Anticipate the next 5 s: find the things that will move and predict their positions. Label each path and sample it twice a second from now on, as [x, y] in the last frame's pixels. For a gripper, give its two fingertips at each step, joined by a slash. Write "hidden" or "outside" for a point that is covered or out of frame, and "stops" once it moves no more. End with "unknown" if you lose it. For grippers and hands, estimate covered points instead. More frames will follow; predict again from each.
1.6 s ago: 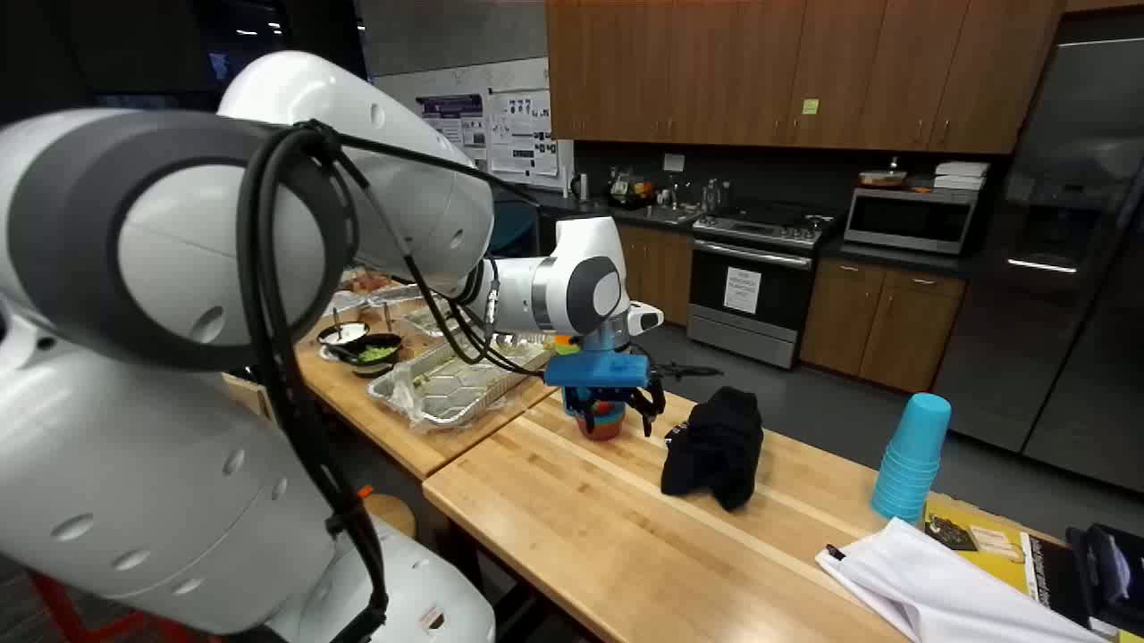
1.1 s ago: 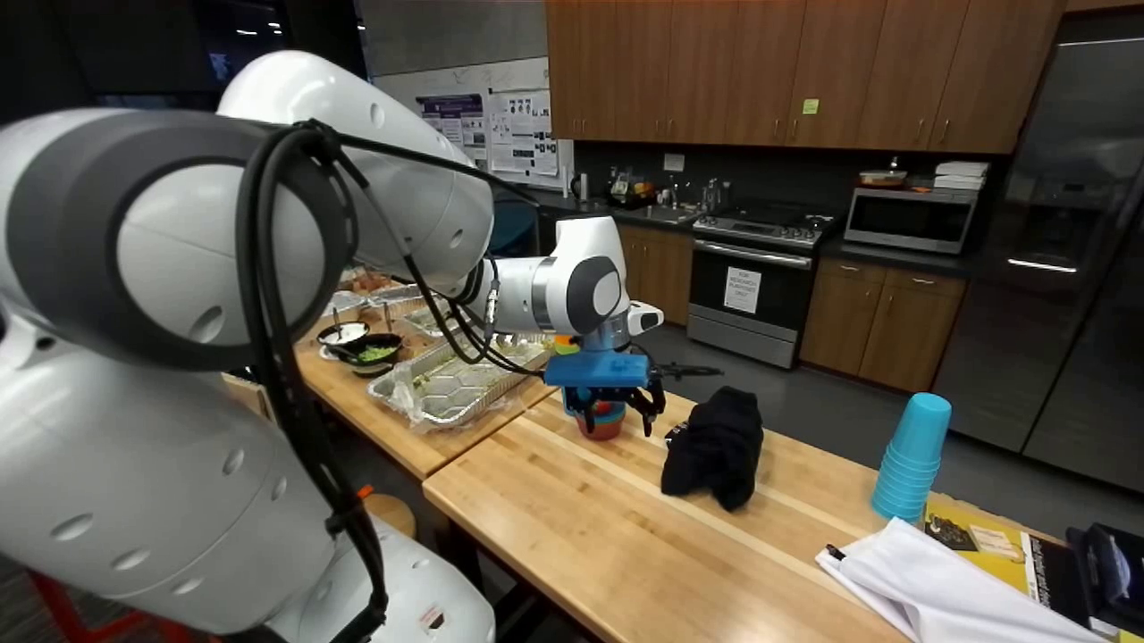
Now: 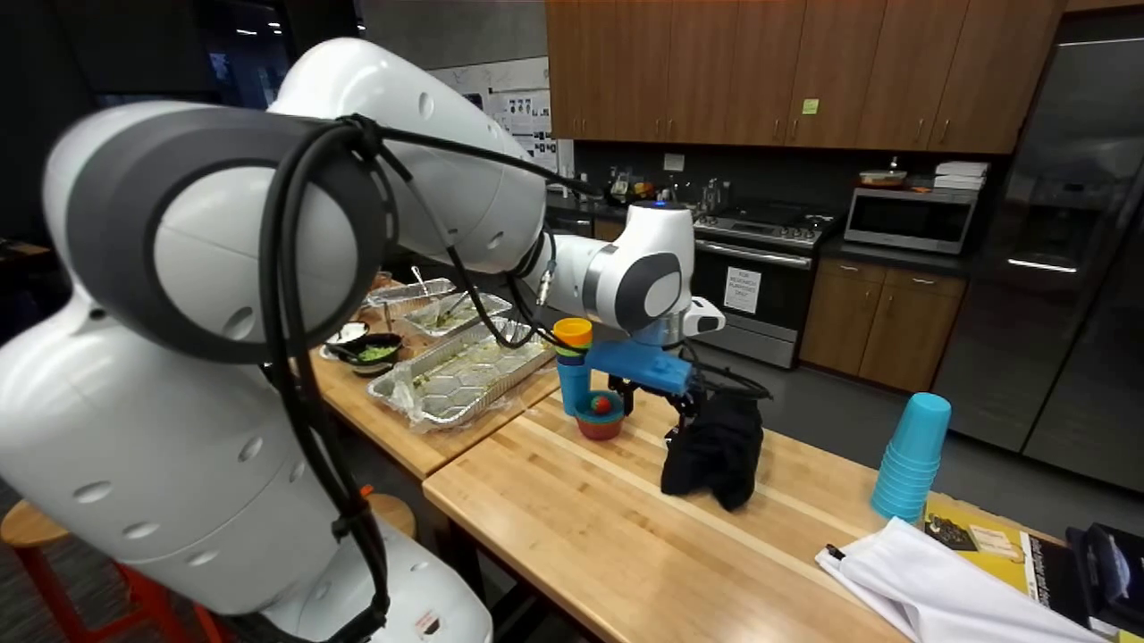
gripper: [681, 433]/[631, 415] [746, 390]/[694, 372] [792, 375]/[737, 358] [791, 375]/[737, 358] [791, 375]/[737, 358] [792, 375]/[737, 358] [809, 382]/[752, 365] [857, 382]/[797, 367] [899, 378]/[838, 363] [935, 378]/[872, 363] [941, 387]/[882, 366]

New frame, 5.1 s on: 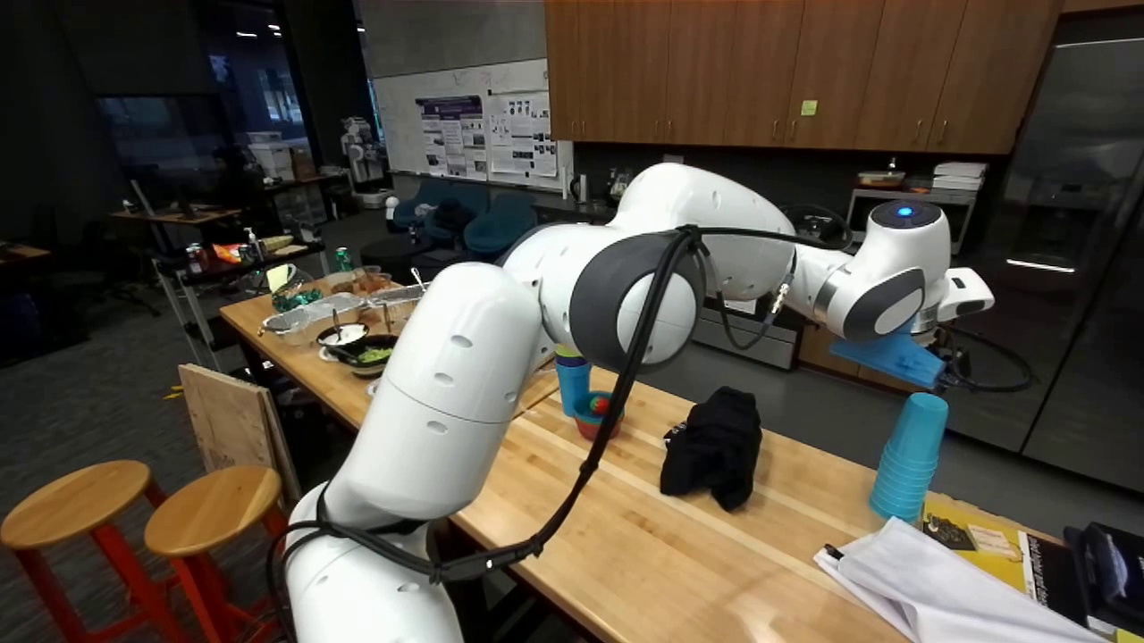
stack of blue cups: [915, 443] [915, 443] [914, 443] [913, 443] [909, 443] [888, 434] [882, 420] [881, 405] [884, 407] [889, 416] [879, 425]
stack of blue cups: [904, 479] [904, 479] [904, 479] [902, 479] [898, 479] [877, 482] [865, 481] [857, 481] [859, 476] [861, 479] [857, 487]
gripper: [941, 388]/[883, 367] [956, 403]/[900, 378] [953, 422]/[901, 394] [939, 426]/[904, 407] [937, 427]/[902, 408] [917, 421]/[881, 404] [897, 408]/[859, 393] [911, 384]/[871, 369] [914, 384]/[876, 367] [920, 389]/[881, 371] [910, 407]/[869, 390]

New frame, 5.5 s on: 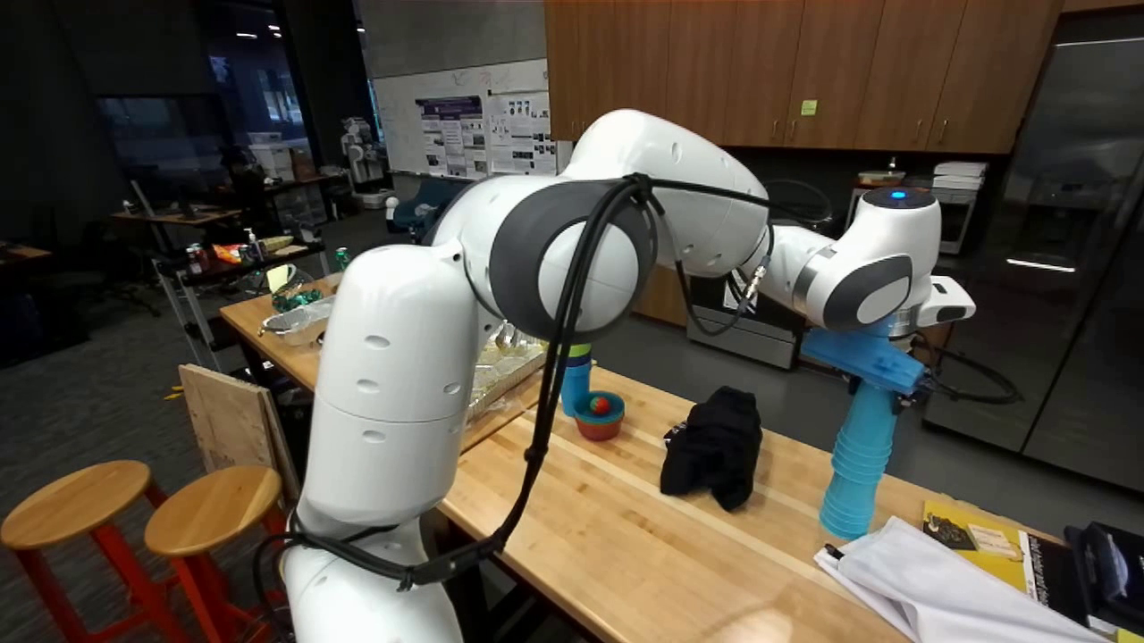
stack of blue cups: [867, 432] [853, 446] [830, 445] [800, 449] [782, 458] [772, 463] [770, 463] [795, 453] [806, 464] [793, 470] [771, 469]
stack of blue cups: [853, 495] [843, 489] [821, 484] [795, 482] [781, 487] [772, 491] [769, 493] [784, 503] [795, 511] [784, 512] [765, 509]
gripper: [896, 409]/[857, 393] [882, 426]/[844, 410] [859, 426]/[823, 411] [812, 431]/[779, 414] [793, 442]/[762, 424] [781, 448]/[750, 431] [787, 452]/[758, 430] [820, 441]/[788, 417] [829, 455]/[797, 431] [818, 462]/[786, 439] [792, 461]/[759, 440]

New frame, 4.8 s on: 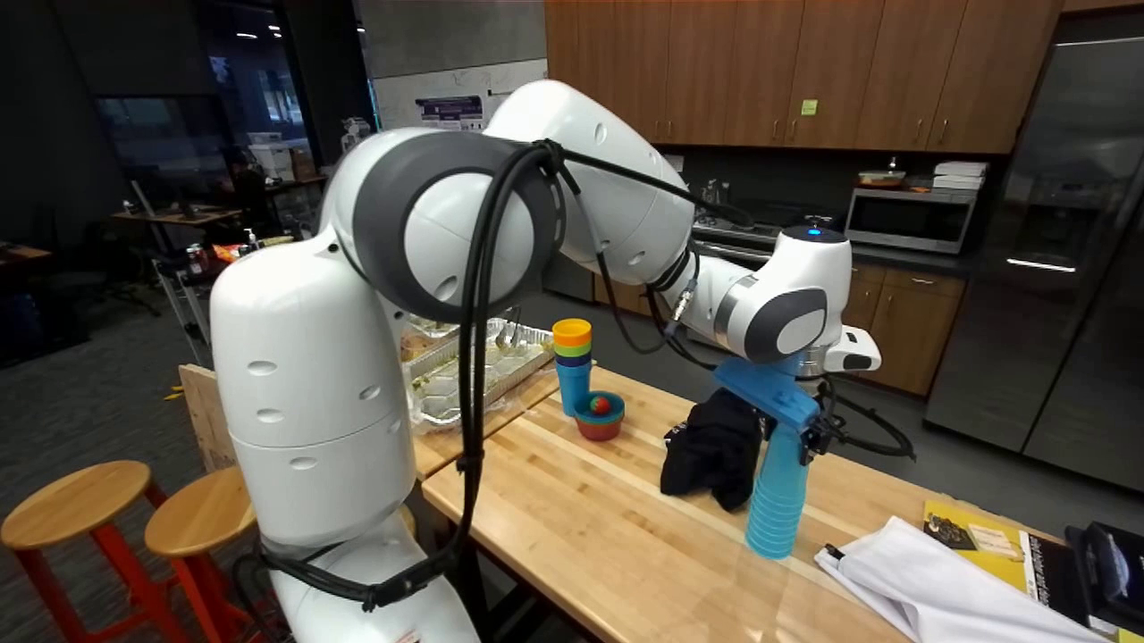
stack of blue cups: [781, 470] [756, 467] [731, 464] [706, 460] [676, 453] [661, 449] [636, 445] [621, 445] [622, 446] [631, 445] [635, 445]
stack of blue cups: [774, 511] [751, 507] [729, 504] [706, 499] [679, 489] [662, 483] [635, 477] [623, 477] [622, 477] [628, 478] [632, 479]
gripper: [804, 461]/[771, 440] [772, 459]/[740, 439] [746, 456]/[714, 438] [721, 447]/[689, 433] [689, 437]/[658, 426] [675, 433]/[645, 422] [652, 429]/[622, 418] [637, 430]/[604, 419] [642, 443]/[596, 429] [669, 434]/[621, 421] [666, 430]/[618, 417]

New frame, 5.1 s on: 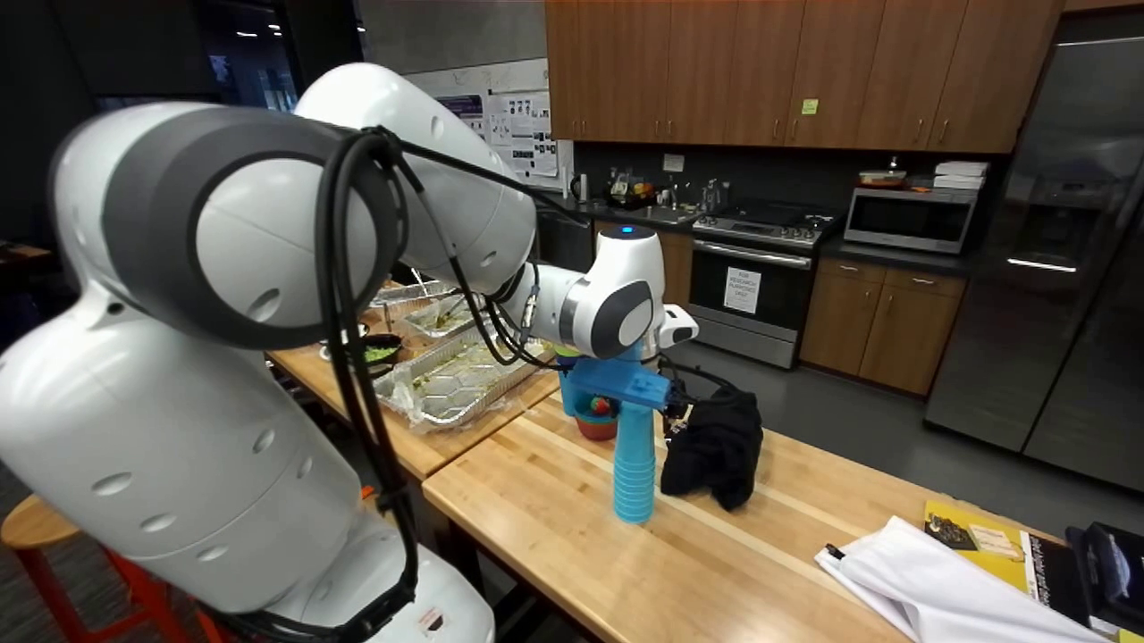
stack of blue cups: [635, 445] [633, 446] [633, 446] [631, 445] [629, 443] [629, 442] [626, 428] [627, 423] [627, 425] [622, 423] [619, 408]
gripper: [665, 430]/[617, 417] [651, 428]/[604, 411] [649, 422]/[602, 406] [645, 423]/[607, 412] [642, 424]/[612, 415] [642, 422]/[612, 413] [638, 405]/[608, 398] [640, 402]/[610, 394] [640, 406]/[609, 398] [637, 404]/[605, 396] [632, 387]/[600, 380]

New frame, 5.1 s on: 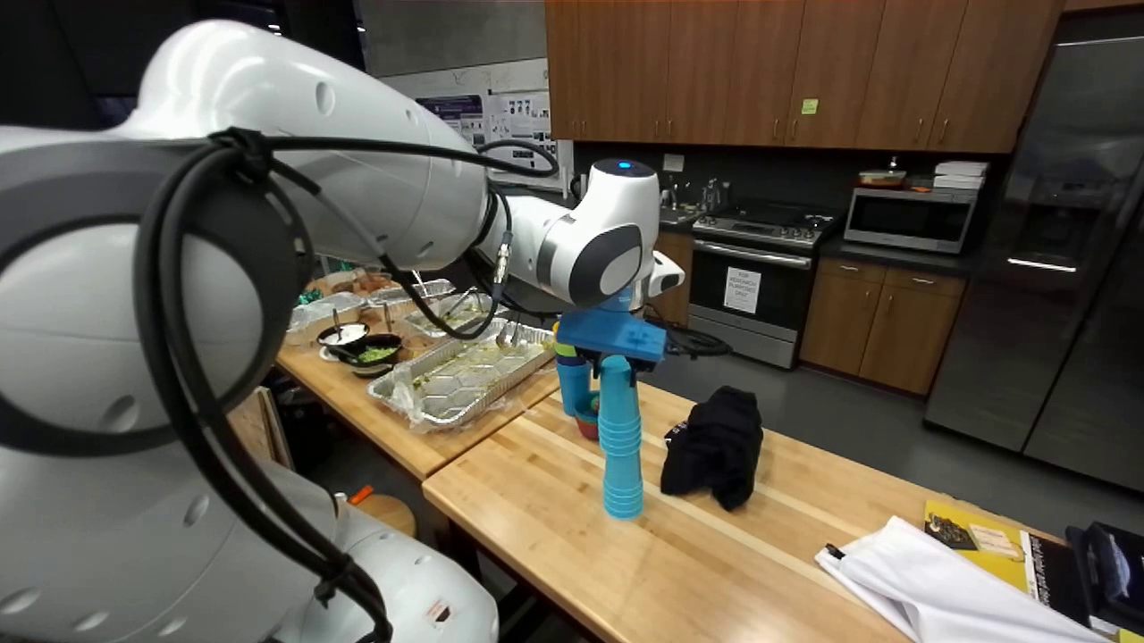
stack of blue cups: [618, 405] [624, 390] [642, 379] [685, 407] [724, 444] [754, 477] [772, 487] [760, 488] [738, 488] [727, 493] [724, 501]
gripper: [632, 384]/[599, 377] [632, 364]/[599, 357] [654, 357]/[620, 349] [699, 384]/[665, 369] [739, 428]/[708, 408] [766, 456]/[737, 435] [786, 460]/[757, 440] [780, 460]/[752, 440] [753, 454]/[727, 432] [734, 490]/[710, 464] [734, 496]/[709, 471]

